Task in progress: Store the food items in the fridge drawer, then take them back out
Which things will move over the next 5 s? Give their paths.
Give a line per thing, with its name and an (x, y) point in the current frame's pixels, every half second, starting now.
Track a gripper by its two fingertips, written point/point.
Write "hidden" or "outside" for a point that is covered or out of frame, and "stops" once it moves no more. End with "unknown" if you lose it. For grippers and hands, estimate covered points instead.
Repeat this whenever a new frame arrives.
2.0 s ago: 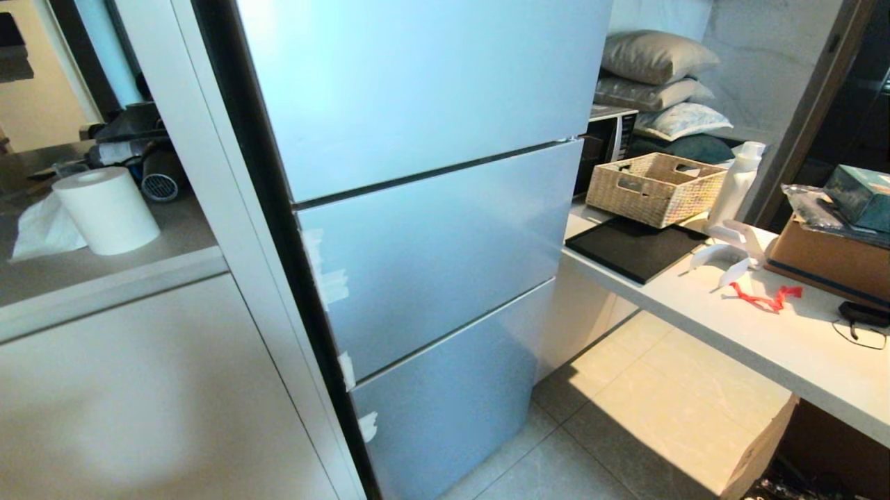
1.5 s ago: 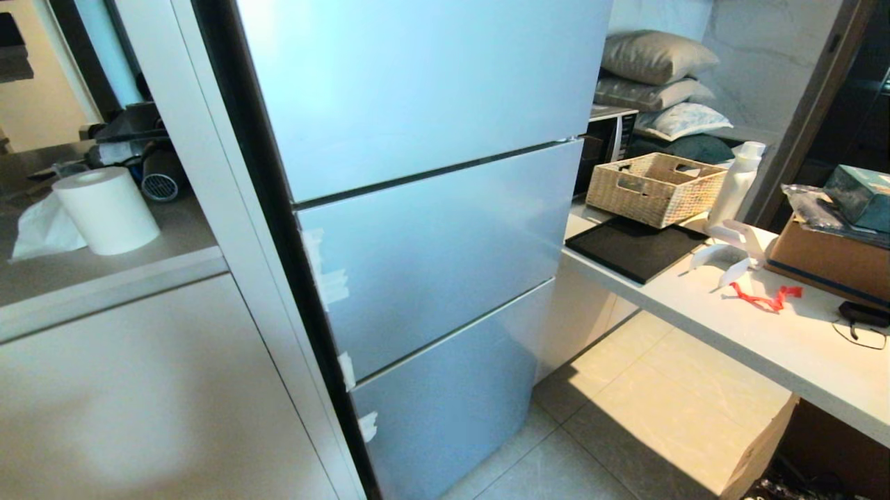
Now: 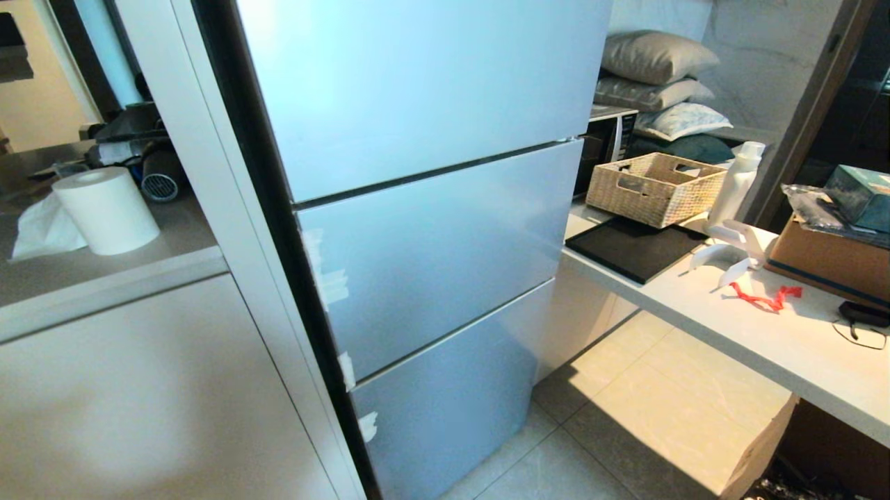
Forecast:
robot's left gripper: outside (25, 470)/(28, 470) (175, 343)/(176, 341) (225, 319)/(226, 317) (247, 289)/(248, 287) (268, 251)/(269, 250) (272, 231)/(272, 229) (281, 230)/(282, 228) (296, 235)/(297, 233) (295, 242)/(296, 240) (315, 250)/(316, 248)

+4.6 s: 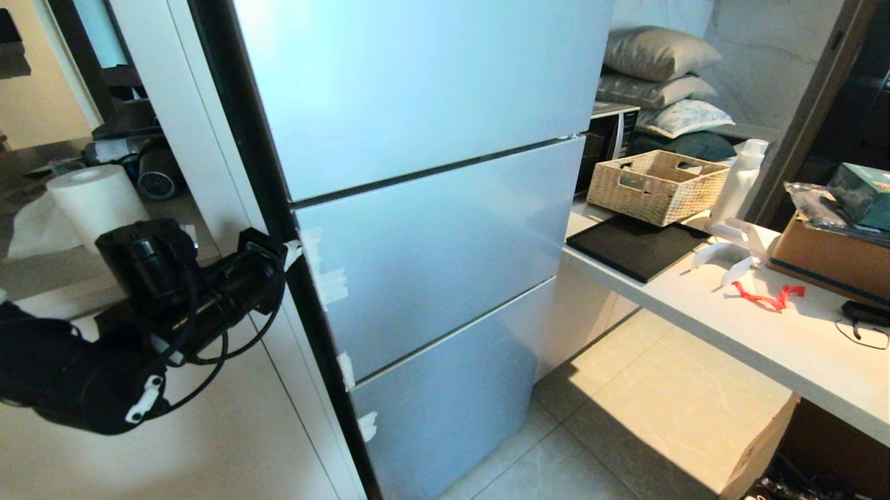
silver middle fridge door: (448, 253) (452, 258) (457, 265) (472, 277) (537, 288) (643, 297) (708, 292) (711, 274) stops
robot's left gripper: (298, 243)/(298, 241) (317, 251)/(317, 249) (330, 263)/(330, 261) (357, 291)/(358, 289) (344, 312)/(345, 311) (289, 300)/(291, 300) (155, 380)/(158, 381) outside outside outside outside

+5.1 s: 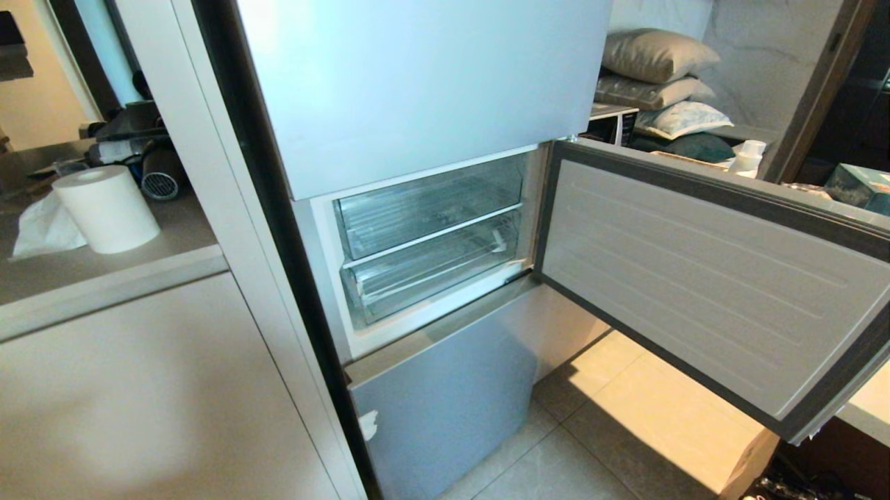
silver middle fridge door: (711, 276) (713, 278) (809, 307) (861, 334) (874, 344) (881, 346) (884, 336) hidden hidden hidden hidden
clear plastic fridge drawer: (432, 265) (435, 265) (537, 268) (667, 287) (714, 286) (739, 277) (753, 256) (757, 242) stops
robot's right gripper: outside outside outside outside outside outside outside outside outside (744, 337)/(796, 338) (670, 268)/(725, 271)

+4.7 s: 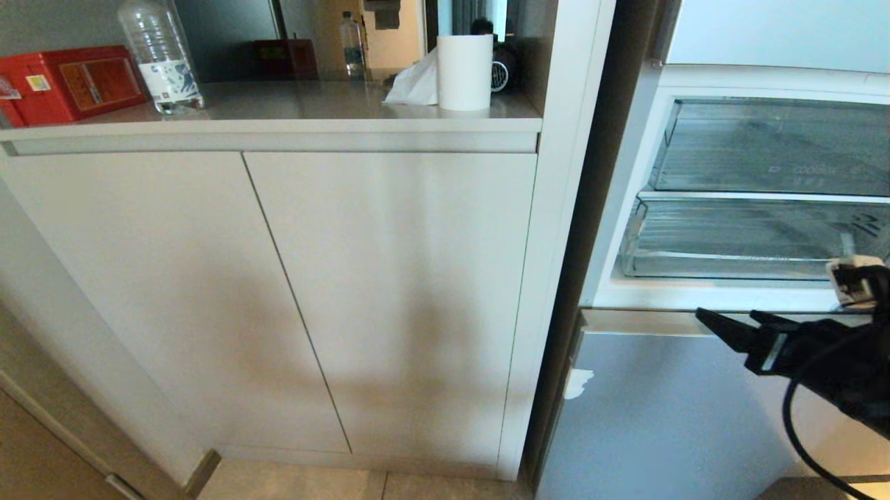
clear plastic fridge drawer: (758, 239) (758, 239) (758, 239) (758, 239) (758, 239) (758, 239) (758, 239) (758, 239) (758, 239) (762, 242) (773, 254)
robot's right gripper: (694, 307)/(746, 308) (654, 252)/(710, 254) (634, 239)/(692, 239) (628, 229)/(685, 229) (622, 219)/(679, 219) (616, 219)/(672, 218) (605, 223)/(660, 222) (605, 227)/(652, 226) (621, 224)/(626, 224) (626, 226)/(628, 226) (649, 255)/(651, 255)

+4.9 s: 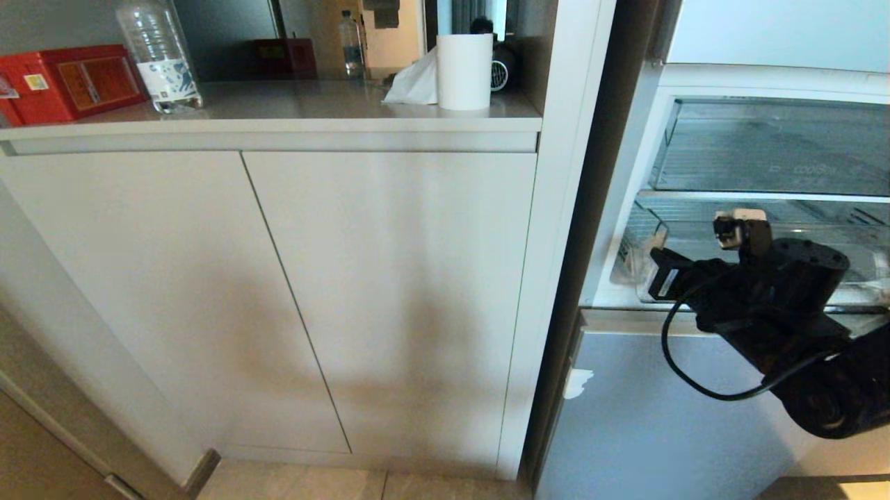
clear plastic fridge drawer: (772, 253) (781, 265) (782, 265) (782, 265) (782, 265) (788, 274) (796, 288) (805, 301) stops
robot's right gripper: (645, 251)/(647, 251) (660, 289)/(681, 289) (701, 306)/(755, 304) (774, 230)/(814, 233) (741, 215)/(743, 215) (718, 248)/(719, 248) (759, 278)/(761, 278) (801, 302)/(803, 302) (804, 290)/(806, 290) (842, 237)/(844, 237) outside

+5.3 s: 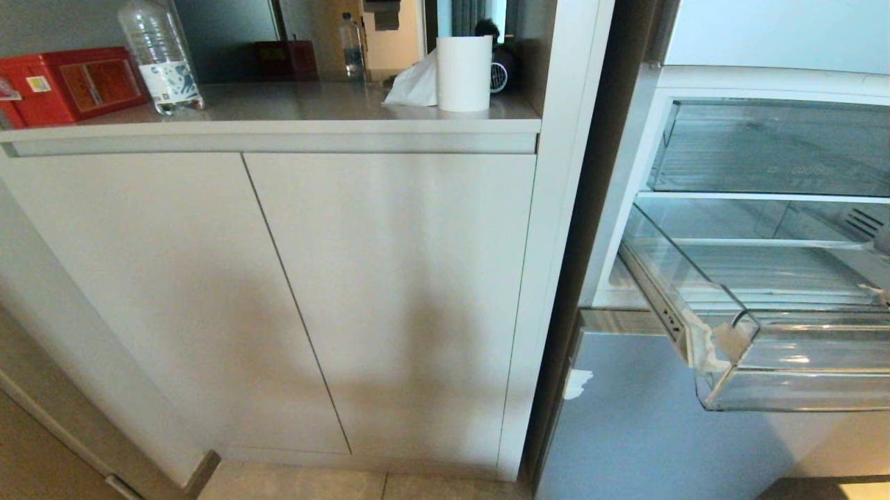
silver middle fridge door: hidden hidden hidden hidden (878, 248) (811, 215) (725, 204) (679, 197) stops
clear plastic fridge drawer: (807, 304) (807, 304) (807, 304) (797, 301) (736, 283) (595, 252) (467, 245) (414, 249) stops

